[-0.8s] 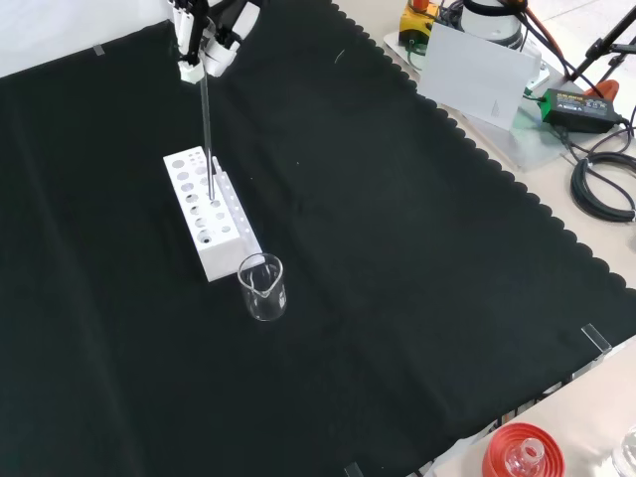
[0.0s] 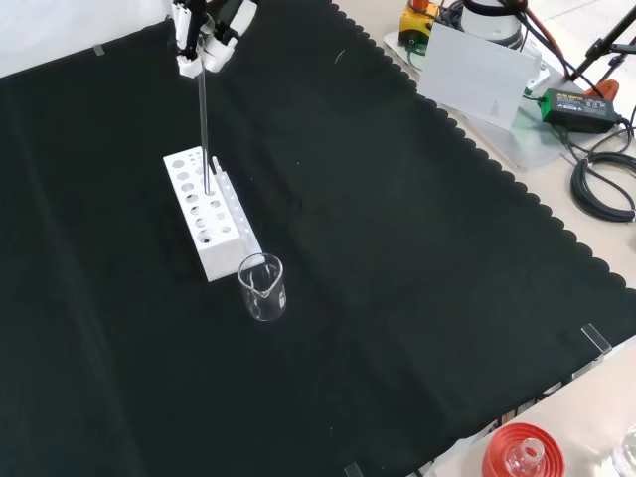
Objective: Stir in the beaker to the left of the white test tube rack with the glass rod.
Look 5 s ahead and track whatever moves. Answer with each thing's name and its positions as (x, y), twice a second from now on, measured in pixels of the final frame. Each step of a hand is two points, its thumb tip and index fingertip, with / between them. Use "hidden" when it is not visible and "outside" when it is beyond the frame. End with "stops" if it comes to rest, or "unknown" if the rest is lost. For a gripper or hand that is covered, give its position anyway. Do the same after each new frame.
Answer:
glass stirring rod: (203, 115) (218, 122) (232, 132) (240, 152) (249, 173) (256, 193) (260, 215) (263, 236) (256, 250) (248, 258) (241, 247)
white robot hand: (209, 62)/(191, 70) (224, 67)/(205, 75) (237, 75)/(218, 83) (244, 96)/(226, 106) (252, 118)/(233, 128) (258, 140)/(240, 151) (260, 164)/(243, 176) (262, 188)/(246, 201) (255, 206)/(239, 217) (245, 217)/(229, 227) (231, 200)/(216, 213)

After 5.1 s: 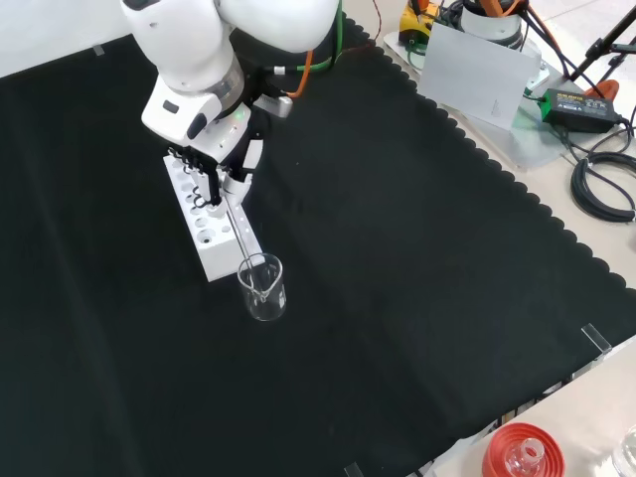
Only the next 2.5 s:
glass stirring rod: (241, 246) (258, 236) (273, 248) (261, 256) (252, 256) (247, 250)
white robot hand: (233, 198)/(218, 211) (253, 189)/(237, 201) (278, 205)/(262, 219) (263, 213)/(247, 225) (251, 214)/(235, 225) (245, 207)/(231, 219)

